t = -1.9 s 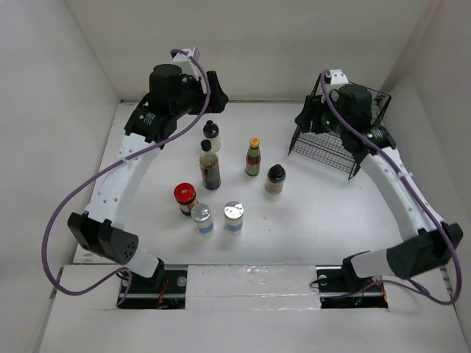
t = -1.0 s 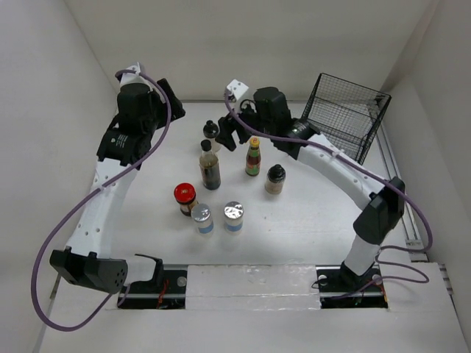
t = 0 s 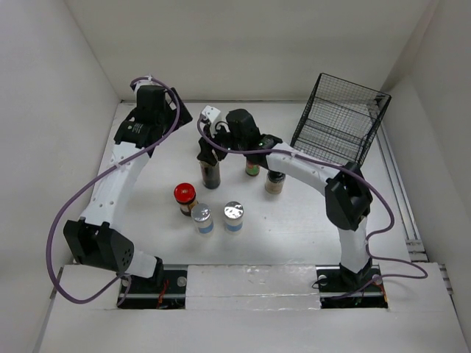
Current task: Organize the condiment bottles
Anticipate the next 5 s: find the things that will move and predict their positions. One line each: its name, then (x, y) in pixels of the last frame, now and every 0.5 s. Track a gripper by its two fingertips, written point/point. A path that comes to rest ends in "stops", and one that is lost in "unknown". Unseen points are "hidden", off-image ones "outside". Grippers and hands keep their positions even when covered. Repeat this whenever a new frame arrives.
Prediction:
tall dark sauce bottle with black cap: (210, 166) (213, 165) (244, 102) (318, 72) (345, 70) (345, 74) (333, 97) (327, 101) stops
robot's left gripper: (165, 127)/(187, 115) (168, 127)/(189, 115) (168, 122)/(191, 111) (171, 121)/(194, 111) (174, 127)/(196, 118) (179, 128)/(201, 119) (182, 128)/(204, 120) (185, 128)/(206, 120) (196, 126)/(199, 125) (192, 123)/(205, 118) (195, 125)/(209, 121)
robot's right gripper: (198, 157)/(206, 145) (201, 152)/(206, 145) (231, 78)/(239, 71) (325, 27)/(336, 25) (347, 34)/(357, 33) (348, 39)/(358, 39) (331, 74)/(340, 73) (324, 77)/(341, 75) (336, 62)/(336, 62) (254, 150)/(269, 138) (248, 152)/(259, 143)

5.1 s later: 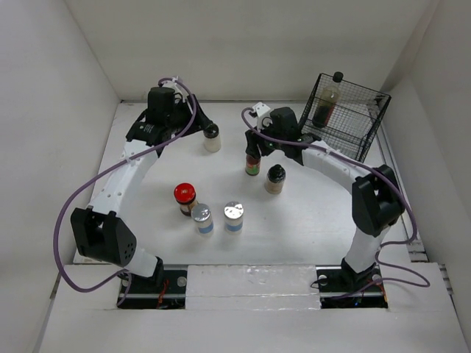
red sauce bottle with yellow cap: (253, 157) (265, 140) (315, 109) (366, 93) (356, 100) (346, 113) (347, 118) hidden (347, 117) stops
silver-lidded jar with blue label: (233, 218) (233, 218) (233, 218) (233, 218) (233, 218) (233, 218) (233, 218) (233, 218) (233, 218) (233, 218) (243, 212)
robot's left gripper: (196, 126)/(209, 121) (196, 127)/(211, 123) (213, 121)/(230, 116) (244, 128)/(264, 130) (243, 131)/(263, 133) (242, 130)/(262, 132) (237, 127)/(256, 128) (223, 104)/(241, 102) (173, 76)/(195, 66) (183, 107)/(204, 100) (185, 109)/(206, 103)
robot's right gripper: (245, 152)/(256, 144) (244, 148)/(252, 143) (346, 64)/(358, 63) (370, 68)/(381, 69) (359, 73)/(370, 74) (346, 99)/(356, 100) (346, 89)/(366, 90) (290, 109)/(292, 108) (236, 209)/(245, 183) (224, 220)/(233, 196) (226, 215)/(234, 200)

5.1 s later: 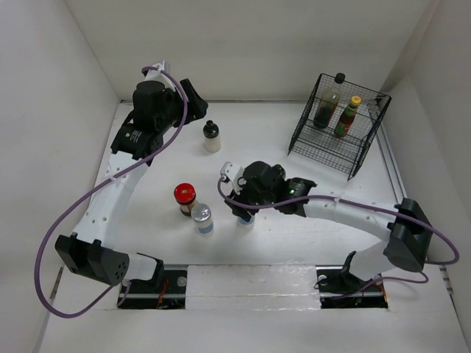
silver-lidded jar with blue label: (246, 210) (285, 142) (322, 104) (323, 109) (318, 117) (316, 121) (316, 121) (316, 121) (316, 121) (316, 121) hidden
silver-lidded jar with blue label: (203, 220) (203, 220) (203, 220) (203, 220) (203, 220) (203, 220) (203, 220) (203, 220) (203, 219) (234, 188) (309, 119)
robot's left gripper: (185, 109)/(206, 103) (191, 110)/(212, 104) (205, 108)/(226, 104) (205, 111)/(226, 108) (205, 113)/(226, 109) (205, 113)/(226, 109) (209, 102)/(216, 101) (182, 88)/(206, 81) (187, 101)/(210, 95) (188, 117)/(211, 111) (217, 118)/(239, 115)
robot's right gripper: (233, 211)/(241, 196) (288, 108)/(305, 100) (316, 88)/(333, 84) (317, 96)/(333, 93) (309, 108)/(323, 105) (308, 102)/(327, 99) (242, 158)/(257, 139) (207, 226)/(211, 199) (195, 228)/(200, 203) (207, 215)/(211, 198) (308, 107)/(326, 99)

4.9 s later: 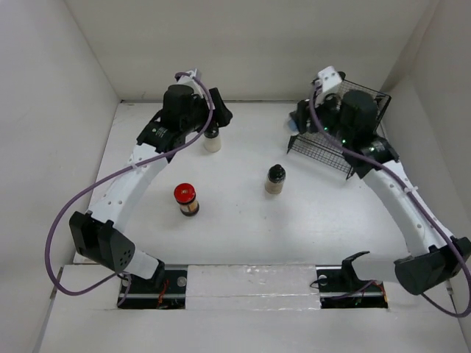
silver-lidded jar with blue label: (300, 121) (352, 114) (345, 118) (338, 123) (333, 126) stops
dark jar with red lid: (187, 199) (187, 199) (187, 199) (187, 199) (187, 199) (187, 199) (187, 199) (191, 199) (229, 175) (327, 112) (360, 117)
robot's left gripper: (209, 118)/(231, 114) (233, 125)/(254, 123) (233, 129)/(254, 127) (233, 130)/(254, 128) (231, 128)/(252, 126) (206, 67)/(221, 64) (189, 79)/(215, 73) (194, 92)/(218, 87) (198, 95)/(223, 92) (255, 126)/(277, 130) (261, 145)/(282, 152)
robot's right gripper: (288, 113)/(305, 103) (346, 100)/(364, 99) (336, 103)/(352, 102) (325, 110)/(345, 109) (329, 103)/(349, 101) (224, 163)/(237, 146) (184, 209)/(192, 185) (180, 208)/(186, 192) (208, 190)/(218, 173) (323, 106)/(344, 102) (356, 107)/(376, 109)

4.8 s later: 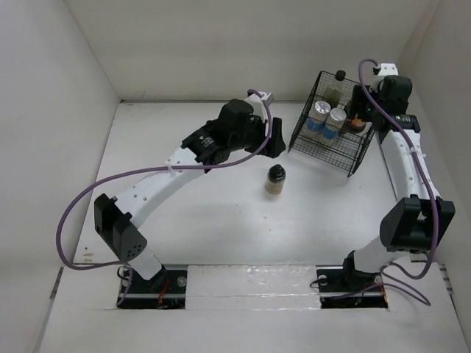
dark jar with red lid: (360, 118) (361, 116) (358, 122) (351, 129) (348, 133) stops
tan spice shaker with black cap: (275, 179) (275, 179) (275, 179) (275, 179) (275, 179) (275, 179) (275, 179) (274, 179) (295, 145) (311, 126) (317, 132)
robot's left gripper: (263, 139)/(285, 146) (259, 146)/(280, 153) (258, 145)/(279, 153) (258, 144)/(279, 151) (257, 137)/(278, 144) (253, 107)/(271, 109) (220, 123)/(236, 118) (222, 123)/(238, 118) (218, 119)/(235, 115) stops
robot's right gripper: (349, 108)/(370, 109) (355, 103)/(375, 105) (350, 115)/(368, 118) (344, 124)/(362, 127) (350, 107)/(373, 112) (280, 149)/(297, 142) (265, 167)/(278, 161) (272, 168)/(277, 166) (289, 142)/(296, 140) (320, 105)/(327, 105) (317, 119)/(324, 119)

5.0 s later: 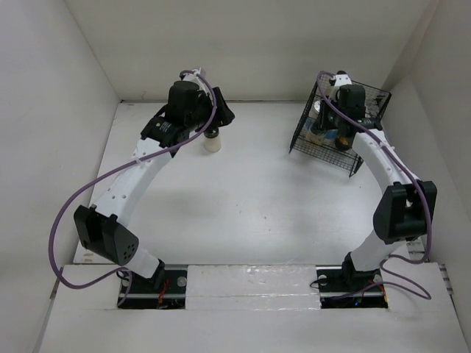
white spice shaker with black cap: (212, 137) (212, 137) (212, 137) (211, 138) (210, 139) (214, 145) (263, 144) (312, 142) (355, 140) (350, 140) (348, 141)
robot's left gripper: (216, 119)/(233, 115) (213, 119)/(233, 114) (167, 117)/(189, 105) (169, 132)/(191, 120) (175, 135)/(197, 125) (177, 134)/(200, 125) (209, 129)/(231, 124) (227, 121)/(252, 118) (232, 135)/(256, 135) stops
robot's right gripper: (317, 119)/(324, 119) (305, 121)/(325, 119) (232, 114)/(238, 109) (204, 135)/(218, 122) (200, 129)/(209, 123) (215, 132)/(220, 129) (291, 114)/(298, 111) (354, 128)/(361, 129) (362, 119)/(370, 121) (351, 115)/(358, 116) (355, 114)/(363, 116)

